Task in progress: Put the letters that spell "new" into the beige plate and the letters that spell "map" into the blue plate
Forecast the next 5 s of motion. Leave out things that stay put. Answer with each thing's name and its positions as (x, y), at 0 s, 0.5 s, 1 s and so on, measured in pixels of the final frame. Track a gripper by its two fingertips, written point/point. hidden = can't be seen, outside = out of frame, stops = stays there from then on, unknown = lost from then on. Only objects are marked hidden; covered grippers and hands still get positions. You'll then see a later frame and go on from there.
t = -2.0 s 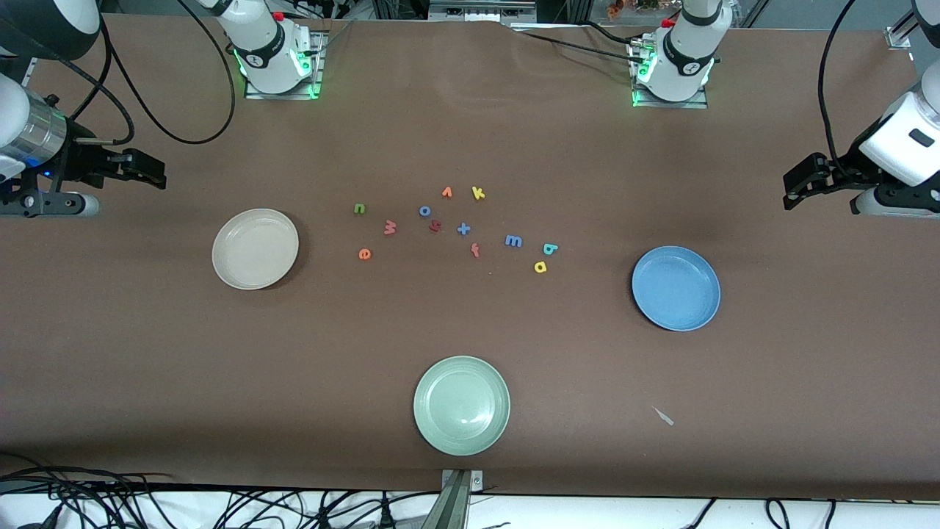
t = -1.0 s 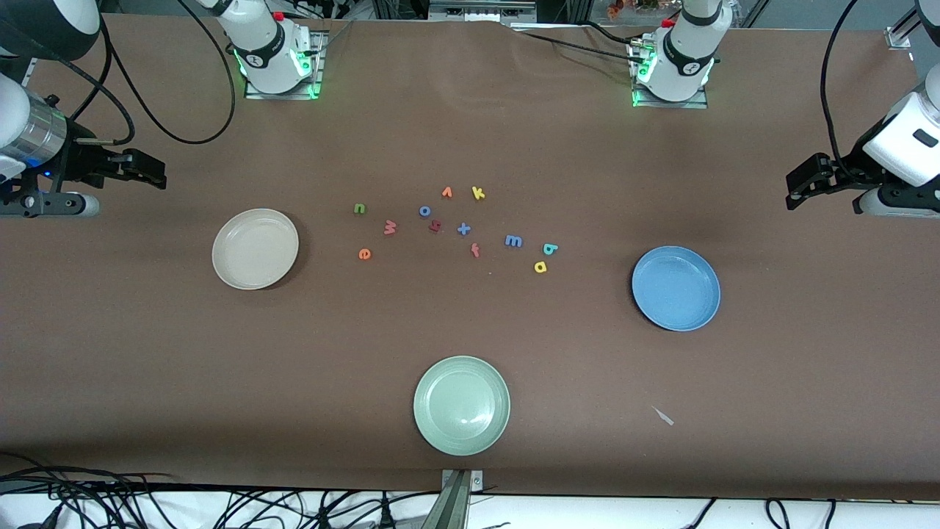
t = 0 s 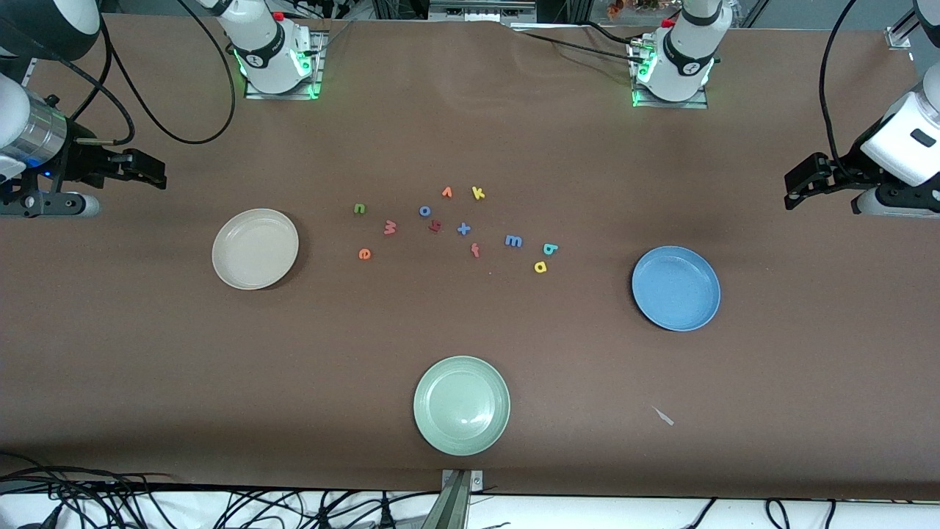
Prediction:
robot's left gripper: (788, 204)/(850, 208) (786, 203)/(848, 207) (786, 201)/(848, 205) (785, 201)/(847, 205) (784, 200)/(846, 204) (784, 200)/(846, 204) (784, 200)/(846, 204) (774, 196)/(835, 202) (745, 191)/(806, 200) (701, 203)/(756, 216) (612, 234)/(656, 252)
robot's right gripper: (106, 183)/(163, 184) (106, 183)/(163, 184) (106, 183)/(163, 184) (106, 183)/(163, 184) (106, 183)/(163, 184) (106, 183)/(163, 184) (106, 183)/(163, 184) (108, 184)/(165, 185) (165, 197)/(219, 191) (261, 240)/(307, 230) (324, 243)/(365, 237)

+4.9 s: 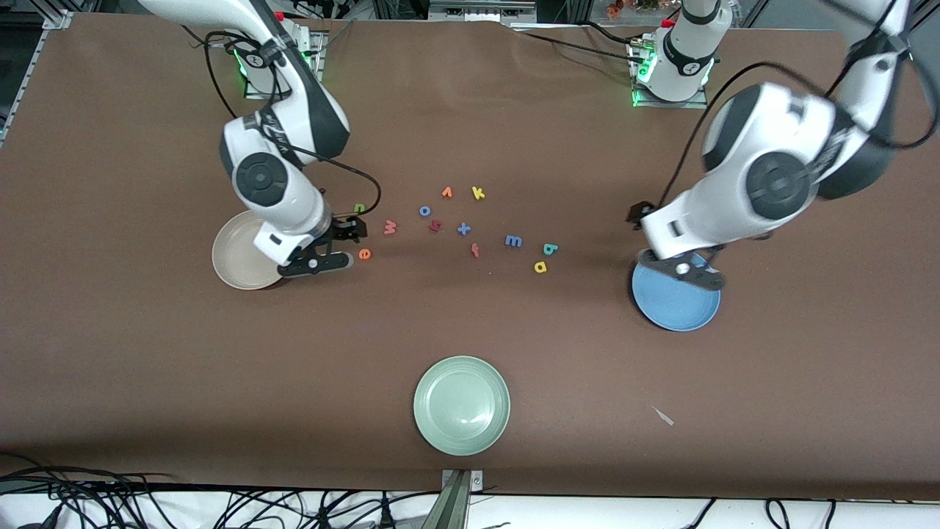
orange letter e: (364, 254) (364, 254) (364, 254) hidden hidden hidden hidden hidden (263, 240) hidden (263, 241)
robot's left gripper: (637, 226)/(682, 243) (572, 245)/(615, 254) (531, 259)/(569, 260) (532, 268)/(564, 268) (526, 266)/(558, 267) (523, 261)/(552, 262) (535, 267)/(546, 267) (584, 272)/(596, 273) (652, 283)/(664, 286) (679, 291)/(694, 295) (639, 280)/(676, 288)
robot's right gripper: (314, 245)/(355, 239) (334, 246)/(372, 244) (341, 250)/(377, 249) (345, 253)/(376, 252) (348, 255)/(375, 255) (354, 256)/(371, 255) (354, 259)/(365, 258) (298, 252)/(310, 250) (255, 239)/(267, 236) (260, 234)/(297, 232) (321, 212)/(359, 213)

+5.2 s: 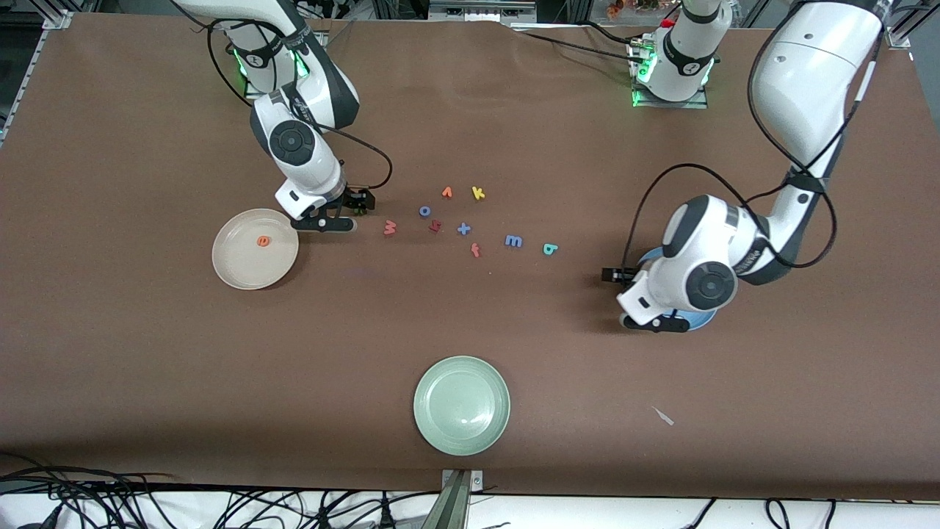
green letter n: hidden (358, 209) hidden hidden hidden hidden (286, 242) hidden (286, 242) stops
robot's left gripper: (610, 274)/(649, 276) (553, 266)/(590, 253) (536, 270)/(564, 247) (535, 263)/(556, 234) (534, 263)/(551, 234) (536, 260)/(550, 238) (541, 256)/(546, 247) (552, 259)/(559, 250) (607, 271)/(616, 264) (639, 280)/(650, 274) (647, 279)/(662, 273)
robot's right gripper: (326, 209)/(364, 210) (338, 203)/(373, 205) (345, 207)/(373, 209) (355, 210)/(366, 210) (320, 217)/(331, 216) (275, 230)/(286, 228) (264, 238)/(294, 234) (315, 227)/(354, 229) (360, 225)/(396, 229) (371, 224)/(406, 228) (386, 228)/(397, 229)

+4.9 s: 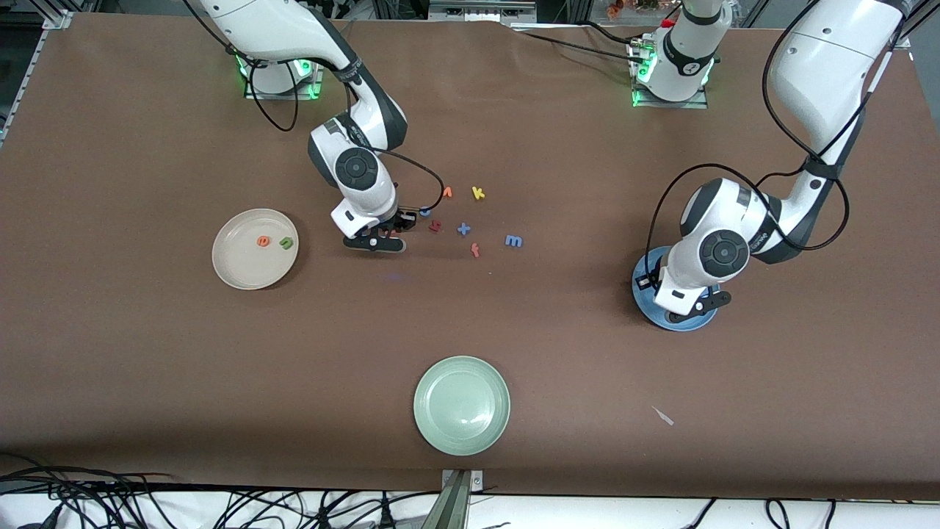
robot's left gripper: (649, 279)/(661, 274) (625, 282)/(660, 269) (565, 265)/(597, 244) (513, 249)/(535, 220) (510, 252)/(526, 224) (509, 251)/(522, 227) (514, 247)/(519, 238) (541, 261)/(547, 252) (610, 270)/(620, 263) (663, 283)/(676, 280) (658, 289)/(674, 286)
robot's right gripper: (384, 228)/(399, 229) (356, 234)/(367, 234) (270, 241)/(281, 238) (255, 241)/(268, 237) (227, 232)/(270, 220) (203, 213)/(251, 200) (145, 202)/(200, 189) (94, 182)/(155, 171) (75, 176)/(136, 170) stops

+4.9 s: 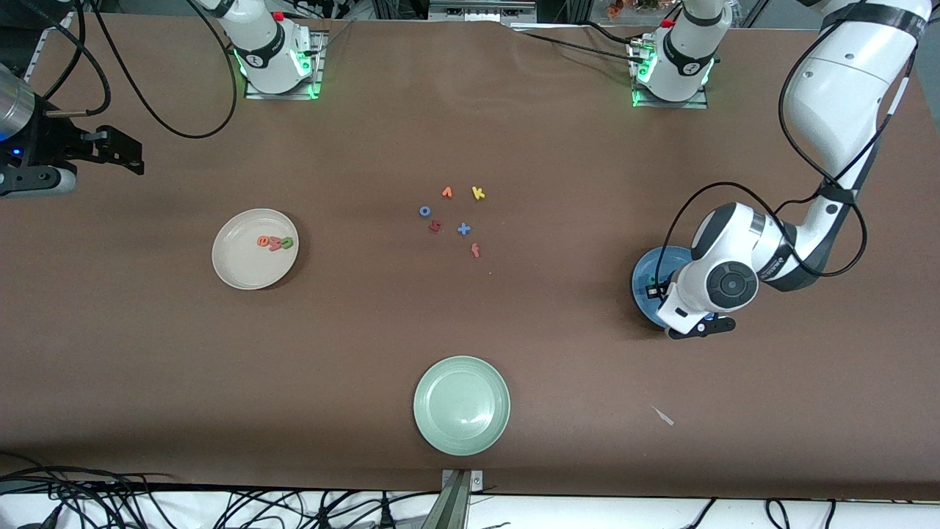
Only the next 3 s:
robot's left gripper: (662, 288)/(674, 285) (663, 297)/(700, 291) (688, 271)/(740, 265) (756, 236)/(818, 242) (755, 210)/(816, 220) (754, 194)/(813, 203) (759, 196)/(819, 204)

